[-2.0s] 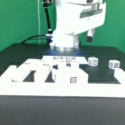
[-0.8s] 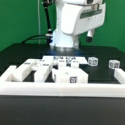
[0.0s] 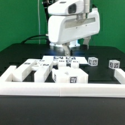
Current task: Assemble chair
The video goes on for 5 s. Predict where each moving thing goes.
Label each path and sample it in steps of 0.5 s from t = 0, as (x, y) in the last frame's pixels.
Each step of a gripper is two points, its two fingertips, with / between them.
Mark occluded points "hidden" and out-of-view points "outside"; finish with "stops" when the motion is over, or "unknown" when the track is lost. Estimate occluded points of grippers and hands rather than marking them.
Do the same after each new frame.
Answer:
white chair seat: (70, 76) (70, 76) (70, 76) (70, 76) (70, 76) (69, 76) (71, 77) (83, 79) (92, 81) (98, 81) (100, 80)
gripper: (70, 55)/(83, 50) (66, 61)/(83, 59) (67, 65)/(84, 63) (71, 74)/(87, 70) (75, 75)/(82, 74) (78, 75)/(79, 74) (79, 75)/(80, 74) (95, 78)/(96, 78) (104, 81)/(105, 81) (111, 82)/(112, 82) (113, 81)/(114, 80)

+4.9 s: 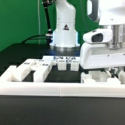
gripper: (113, 80)/(114, 80) (105, 82)/(118, 81) (91, 66)/(111, 64) (76, 56)/(93, 55) (74, 54)/(92, 53) (69, 52)/(86, 51) (68, 54)/(86, 54) (70, 55)/(87, 54) (69, 57)/(86, 57) (66, 58)/(83, 58) (66, 59)/(83, 59)

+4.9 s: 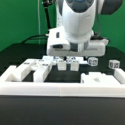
white chair leg: (75, 65) (75, 65) (75, 65) (75, 65) (75, 65) (76, 65) (78, 61) (83, 55) (84, 56) (90, 50) (94, 52)
gripper: (66, 60)/(83, 59) (67, 60)/(84, 60) (68, 62)/(85, 62) (68, 65)/(85, 65) (68, 66)/(84, 66) (72, 66)/(80, 66) (72, 66)/(79, 66) (78, 56)/(86, 55) (79, 59)/(88, 58) (85, 50)/(94, 50) (86, 52)/(96, 51)

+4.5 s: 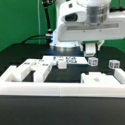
white chair leg: (90, 50) (94, 52) (98, 53) (102, 55) (104, 56) (106, 56) (111, 60) (115, 64) (116, 67) (116, 68) (116, 69)
gripper: (85, 50)/(94, 50) (86, 52)/(96, 51) (90, 50)/(100, 49) (97, 49)/(107, 49) (98, 50)/(108, 50) (102, 50)/(112, 50) (105, 54)/(116, 54) (110, 59)/(120, 58) (111, 62)/(121, 62) (112, 64)/(121, 64) (112, 64)/(121, 64)

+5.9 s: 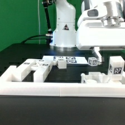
white chair seat: (101, 81) (101, 81) (101, 81) (101, 81) (101, 81) (101, 81) (101, 81) (101, 81) (102, 81) (104, 81) (106, 81)
white chair leg: (116, 70) (116, 70) (116, 70) (116, 70) (116, 70) (116, 70) (116, 70) (116, 70) (116, 70) (117, 70) (119, 70)
gripper: (104, 63)/(124, 63) (104, 59)/outside (106, 63)/outside (108, 64)/outside (107, 66)/outside (104, 66)/outside (109, 65)/(122, 63) (110, 65)/(120, 63) (111, 63)/(122, 64) (114, 63)/(124, 65) (117, 63)/outside

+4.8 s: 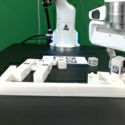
white chair seat: (105, 81) (106, 81) (107, 81) (107, 81) (107, 81) (107, 81) (106, 81) (109, 81) (109, 81) stops
white chair leg: (118, 70) (119, 70) (120, 70) (120, 70) (120, 70) (120, 70) (120, 71) (122, 71) stops
gripper: (116, 63)/(124, 66) (119, 63)/outside (114, 63)/outside (110, 65)/outside (109, 66)/outside (110, 66)/outside (116, 66)/outside (117, 65)/outside (119, 64)/outside (121, 64)/outside (122, 64)/outside

